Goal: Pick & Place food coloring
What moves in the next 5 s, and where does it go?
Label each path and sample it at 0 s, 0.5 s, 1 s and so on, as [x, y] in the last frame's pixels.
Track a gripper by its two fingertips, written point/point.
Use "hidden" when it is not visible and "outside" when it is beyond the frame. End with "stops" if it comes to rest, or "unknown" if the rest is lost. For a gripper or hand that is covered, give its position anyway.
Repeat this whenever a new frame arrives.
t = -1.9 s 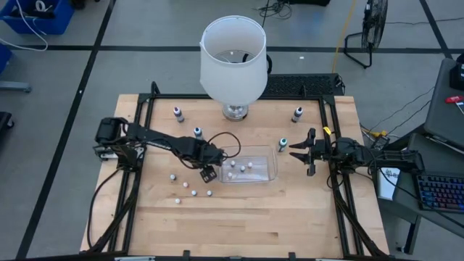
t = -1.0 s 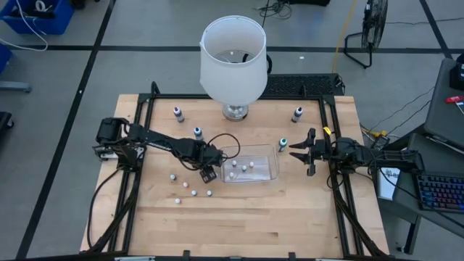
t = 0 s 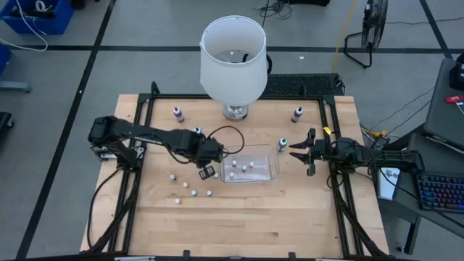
robot's left gripper: [205, 155]/[206, 158] [224, 143]/[225, 146] [237, 140]/[237, 143] [238, 148]/[238, 150] [232, 157]/[232, 160] [229, 162]/[229, 164] [230, 164]/[230, 166] [230, 164]/[231, 167] [233, 166]/[233, 168] [231, 168]/[232, 170] [231, 166]/[232, 173]

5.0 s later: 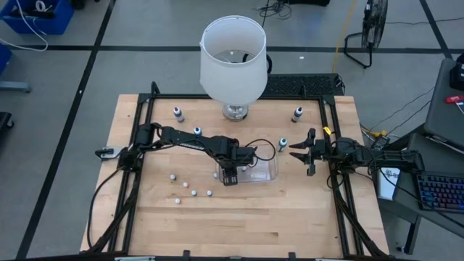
robot's left gripper: [231, 166]/[232, 173] [234, 165]/[235, 171] [226, 156]/[226, 162] [195, 156]/[199, 161] [175, 170]/[180, 172] [172, 172]/[178, 174] [167, 175]/[176, 178] stops

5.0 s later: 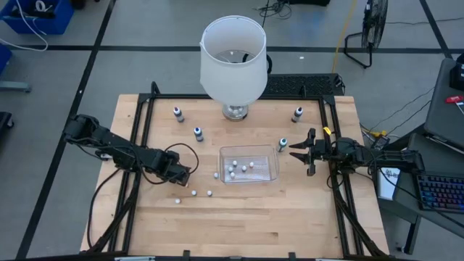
robot's left gripper: [170, 176]/[173, 177] [188, 167]/[190, 168] [234, 139]/[235, 142] [251, 144]/[251, 148] [247, 153]/[247, 156] [244, 159]/[244, 162] [242, 159]/[243, 164] [243, 156]/[244, 162] [228, 156]/[229, 163] [215, 168]/[216, 175] [210, 171]/[211, 178]

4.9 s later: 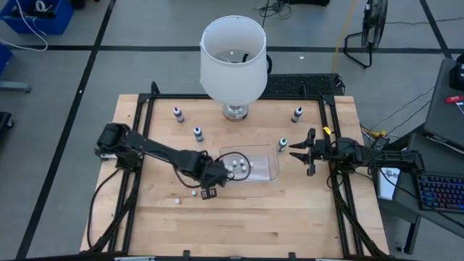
robot's left gripper: [210, 173]/[211, 179] [210, 168]/[211, 174] [214, 172]/[214, 178] [217, 170]/[217, 176] [217, 172]/[218, 178] [217, 172]/[218, 178] [217, 172]/[218, 177] [213, 172]/[214, 174] [225, 157]/[225, 160] [245, 161]/[245, 163] [243, 167]/[243, 170]

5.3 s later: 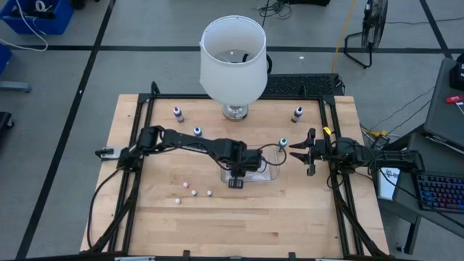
clear plastic container: [249, 164] [249, 164] [251, 168] [257, 182] stops
robot's left gripper: [243, 169]/[243, 171] [244, 173]/[243, 175] [243, 170]/[242, 179] [246, 164]/[246, 173] [233, 161]/[234, 169] [208, 183]/[210, 191] [210, 190]/[211, 197] [209, 190]/[210, 195] [210, 188]/[210, 191] [230, 161]/[230, 164] [240, 162]/[239, 165]

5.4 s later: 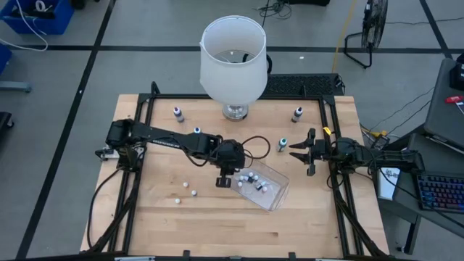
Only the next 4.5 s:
clear plastic container: [257, 182] [256, 181] [254, 179] [252, 177] [254, 179] [254, 179] [253, 178] stops
small white-capped bottle: [256, 178] [255, 177] [253, 175] [251, 173] [252, 174] [252, 174] [251, 173] [248, 172] stops
small white-capped bottle: [251, 175] [250, 175] [248, 173] [246, 171] [248, 173] [248, 173] [246, 173] stops
small white-capped green bottle: [260, 185] [259, 184] [257, 182] [254, 180] [258, 183] [259, 183] [257, 182] [254, 180] stops
small white-capped red bottle: [264, 189] [263, 188] [262, 186] [261, 184] [263, 185] [264, 185] [262, 184] [260, 182] stops
robot's left gripper: [237, 167]/[237, 170] [233, 162]/[233, 165] [228, 161]/[228, 164] [228, 162]/[229, 165] [238, 162]/[238, 165] [241, 157]/[241, 160] [238, 169]/[239, 171] [239, 170]/[239, 173] [238, 168]/[240, 176] [234, 163]/[235, 170]

